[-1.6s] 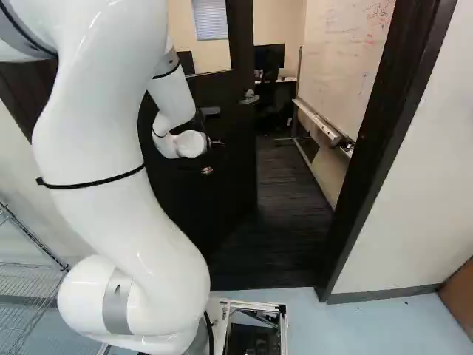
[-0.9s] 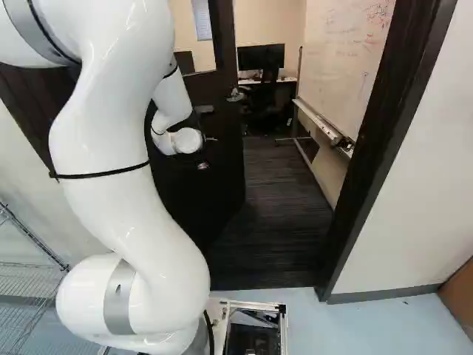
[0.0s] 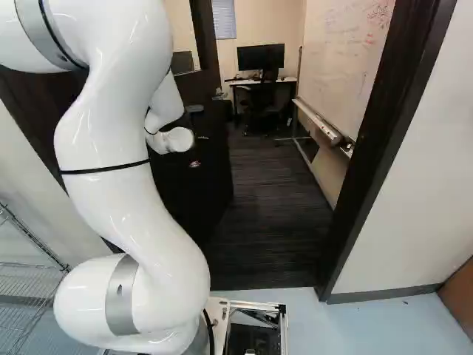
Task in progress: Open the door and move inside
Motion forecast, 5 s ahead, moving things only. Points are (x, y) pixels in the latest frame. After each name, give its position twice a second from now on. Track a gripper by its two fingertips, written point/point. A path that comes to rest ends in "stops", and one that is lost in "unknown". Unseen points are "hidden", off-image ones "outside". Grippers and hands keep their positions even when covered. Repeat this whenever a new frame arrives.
dark wooden door with window: (173, 128) (168, 127) (163, 125) (157, 124) (150, 123) (144, 123) (139, 123) stops
robot gripper: (183, 132)/(207, 132) (179, 131)/(202, 132) (174, 131)/(197, 132) (170, 131)/(193, 132) (166, 132)/(188, 132) (161, 132)/(183, 133) (160, 132)/(183, 133) (166, 132)/(189, 133) (174, 132)/(197, 133) (181, 132)/(205, 133) (188, 135)/(213, 136)

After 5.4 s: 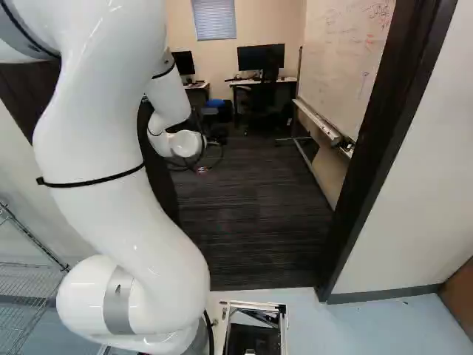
dark wooden door with window: (138, 123) (138, 123) (138, 123) (138, 123) (138, 123) (138, 123) (138, 123) (138, 123) (128, 129) (118, 136) (100, 149)
robot gripper: (193, 138)/(220, 138) (198, 141)/(228, 143) (200, 144)/(232, 146) (201, 147)/(235, 148) (199, 152)/(235, 152) (196, 157)/(234, 158) (194, 163)/(235, 164) stops

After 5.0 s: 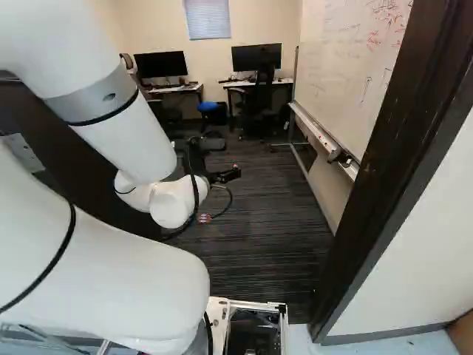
dark wooden door with window: (100, 149) (86, 164) (81, 174) (78, 183) (86, 190) (91, 195) (86, 200) (75, 206) (60, 218) (49, 234) (43, 252)

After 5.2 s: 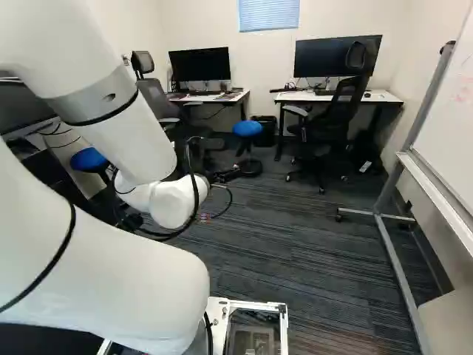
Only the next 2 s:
dark wooden door with window: (41, 259) (37, 277) (27, 300) (14, 322) hidden

